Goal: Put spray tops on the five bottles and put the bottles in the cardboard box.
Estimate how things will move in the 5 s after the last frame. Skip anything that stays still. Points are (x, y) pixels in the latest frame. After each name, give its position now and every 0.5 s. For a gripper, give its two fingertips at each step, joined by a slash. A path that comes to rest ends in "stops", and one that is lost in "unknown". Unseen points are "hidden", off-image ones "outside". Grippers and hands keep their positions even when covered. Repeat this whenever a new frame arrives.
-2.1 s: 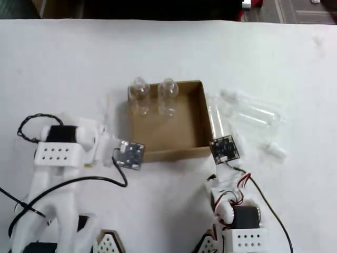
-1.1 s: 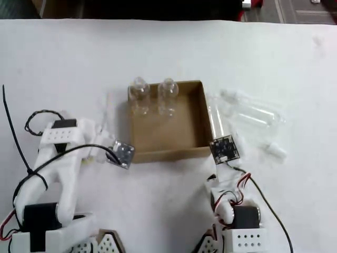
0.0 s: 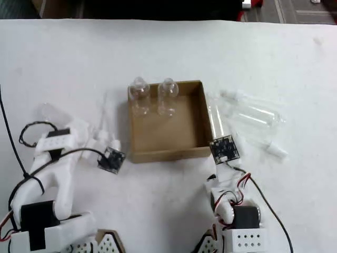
clear plastic bottle: (64, 121) (65, 104) (61, 100) hidden (160, 102) (186, 87) (187, 93) (189, 100) stops
left gripper: (84, 130)/(79, 138) (90, 110)/(86, 119) (90, 83)/(97, 93) (110, 78)/(127, 82) (167, 78)/(182, 87) (194, 61)/(207, 68) (192, 69)/(204, 73) (193, 75)/(203, 79) (194, 76)/(205, 80) (195, 75)/(207, 80) (193, 74)/(204, 78)

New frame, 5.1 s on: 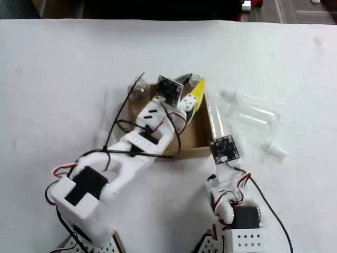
left gripper: (192, 73)/(204, 77) (193, 73)/(204, 77) (192, 75)/(204, 79) (187, 72)/(205, 77) (179, 66)/(206, 73) (170, 59)/(206, 68) (87, 79)/(128, 83) (59, 102)/(84, 104) (53, 120)/(60, 121) (61, 125)/(68, 126) (68, 127)/(75, 128)
right gripper: (219, 172)/(223, 170) (219, 172)/(223, 170) (219, 172)/(223, 170) (219, 172)/(223, 170) (219, 172)/(223, 170) (219, 172)/(223, 170) (219, 172)/(223, 170) (219, 172)/(223, 170) (218, 172)/(223, 170) (217, 166)/(222, 164) (219, 139)/(224, 138)

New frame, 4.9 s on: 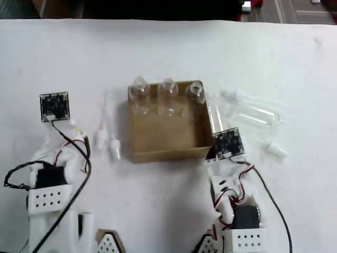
right gripper: (215, 144)/(220, 143) (235, 118)/(241, 118) (202, 115)/(207, 114) (192, 112)/(197, 110) (189, 111)/(194, 109) (191, 108)/(196, 107) (178, 111)/(183, 109) (174, 109)/(178, 107) (176, 105)/(181, 103) (185, 104)/(190, 102) (199, 109)/(204, 107)

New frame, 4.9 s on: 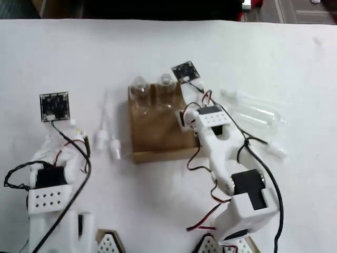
clear plastic bottle: (257, 116) (257, 116) (257, 116) (257, 116) (257, 116) (257, 116) (257, 116) (272, 106) (286, 96) (266, 92) (208, 106)
right gripper: (188, 109)/(193, 106) (243, 109)/(247, 109) (279, 118)/(284, 110) (283, 124)/(288, 108) (279, 125)/(283, 110) (277, 125)/(280, 113) (274, 124)/(277, 116) (290, 107)/(291, 98) (306, 90)/(305, 82) (285, 77)/(285, 68) (216, 71)/(223, 71)

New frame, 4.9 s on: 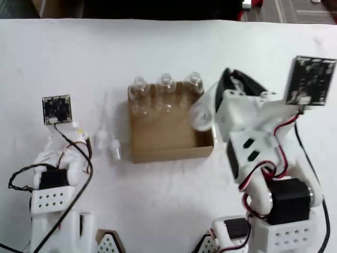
clear plastic bottle: (215, 104) (179, 111) (159, 121) (153, 125) (150, 128) (149, 130) (150, 132) stops
right gripper: (227, 68)/(235, 70) (168, 81)/(175, 79) (139, 95)/(145, 91) (135, 98)/(140, 95) (134, 102)/(139, 99) (134, 104)/(141, 99) (133, 104)/(146, 94) (152, 102)/(166, 93) (203, 100)/(211, 97) (224, 110)/(229, 109) (225, 126)/(230, 127)

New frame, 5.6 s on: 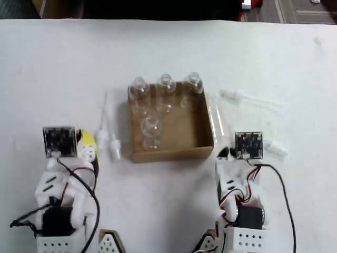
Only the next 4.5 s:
right gripper: (226, 147)/(231, 147) (228, 162)/(233, 163) (229, 169)/(233, 169) stops

